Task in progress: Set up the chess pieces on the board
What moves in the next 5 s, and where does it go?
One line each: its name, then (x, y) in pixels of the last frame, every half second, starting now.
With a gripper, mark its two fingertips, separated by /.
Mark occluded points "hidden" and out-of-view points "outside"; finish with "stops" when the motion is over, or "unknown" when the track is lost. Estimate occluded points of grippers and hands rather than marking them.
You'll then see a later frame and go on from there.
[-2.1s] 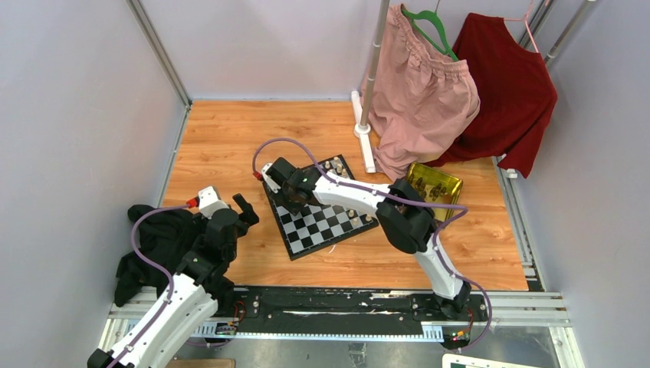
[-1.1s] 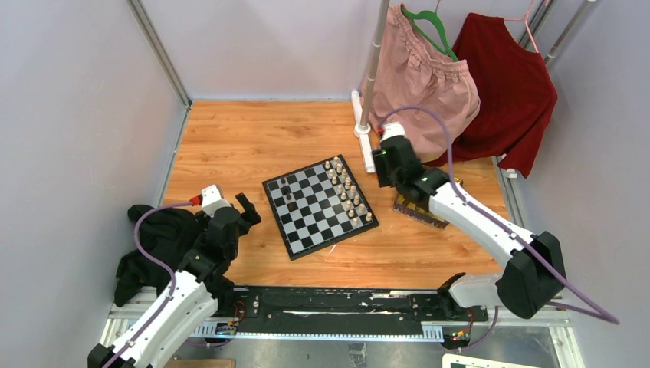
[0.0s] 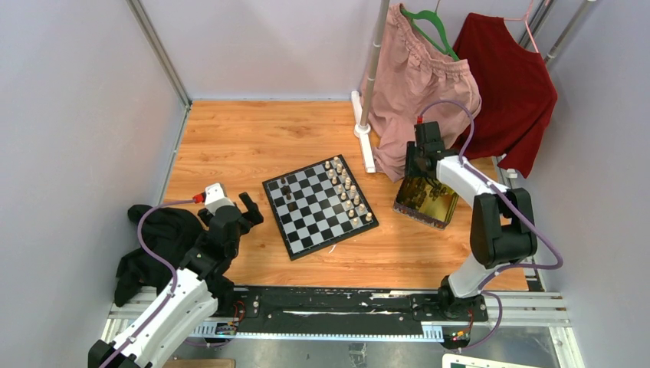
robot's left gripper: (228, 215)/(255, 204) (228, 214)/(255, 204) (229, 215)/(256, 204) (229, 214)/(256, 204) (229, 215)/(256, 205) (229, 214)/(255, 203) (225, 215)/(251, 203) (216, 219)/(240, 204) stops
robot's right gripper: (410, 171)/(421, 172) (411, 171)/(420, 171) (410, 172)/(417, 173) (410, 176)/(413, 177) (412, 176)/(415, 176) (413, 167)/(417, 168) (361, 169)/(364, 168) (305, 198)/(307, 195) (282, 216)/(284, 213) (283, 220)/(285, 217) (283, 214)/(285, 212)

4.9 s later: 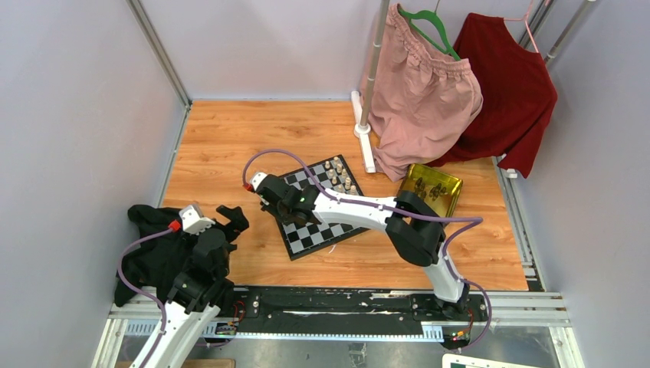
robot's right gripper: (283, 215)/(285, 212) (283, 215)/(285, 212) (282, 217)/(286, 212) (280, 215)/(285, 209) (289, 188)/(295, 181) (398, 161)/(407, 160) (425, 185)/(434, 186) (422, 190)/(429, 192) stops

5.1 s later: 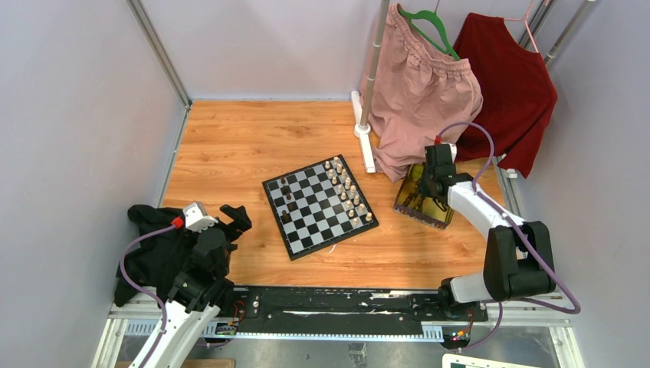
robot's right gripper: (425, 190)/(429, 191) (428, 180)/(432, 181) (379, 173)/(383, 172) (322, 194)/(326, 191) (304, 206)/(307, 204) (301, 208)/(305, 206) (300, 207)/(303, 204) (300, 210)/(303, 206) (299, 211)/(304, 206) (292, 209)/(297, 202) (284, 209)/(289, 202)

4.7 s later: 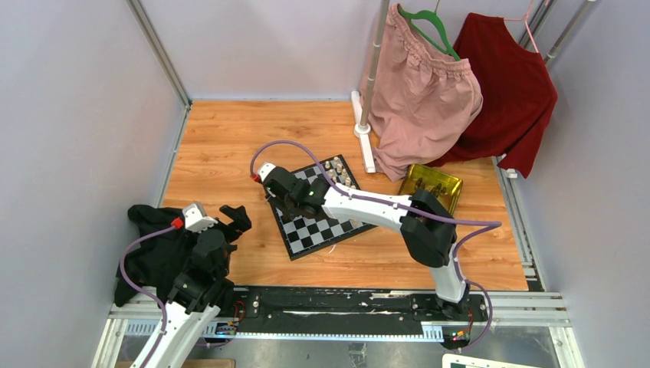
robot's right gripper: (288, 209)/(293, 202) (281, 210)/(286, 204) (280, 214)/(285, 207) (280, 216)/(284, 210) (282, 214)/(282, 213) (277, 207)/(278, 206) (280, 206)/(281, 206) stops

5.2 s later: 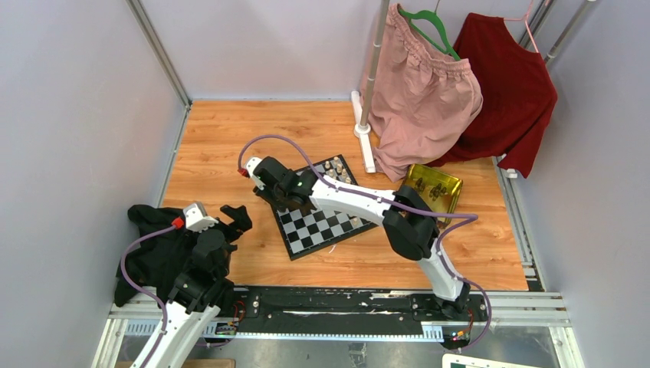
robot's right gripper: (275, 202)/(279, 196) (288, 192)/(293, 186) (303, 202)/(308, 196) (300, 203)/(306, 197) (298, 206)/(305, 198) (298, 207)/(305, 199) (300, 207)/(304, 203) (300, 207)/(303, 204) (298, 209)/(301, 207) (292, 215)/(294, 212) (285, 214)/(287, 211)

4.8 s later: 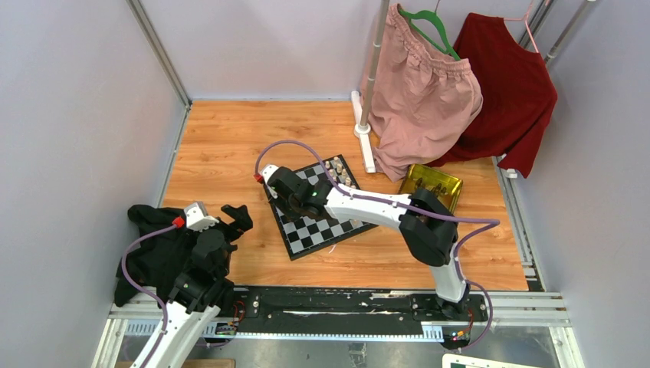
robot's right gripper: (286, 213)/(288, 210) (282, 212)/(284, 209) (281, 212)/(283, 210) (281, 214)/(283, 211) (283, 213)/(285, 210) (283, 213)/(285, 210) (282, 214)/(285, 210) (279, 214)/(284, 207) (281, 205)/(287, 196) (338, 163)/(350, 157) (402, 163)/(415, 163)

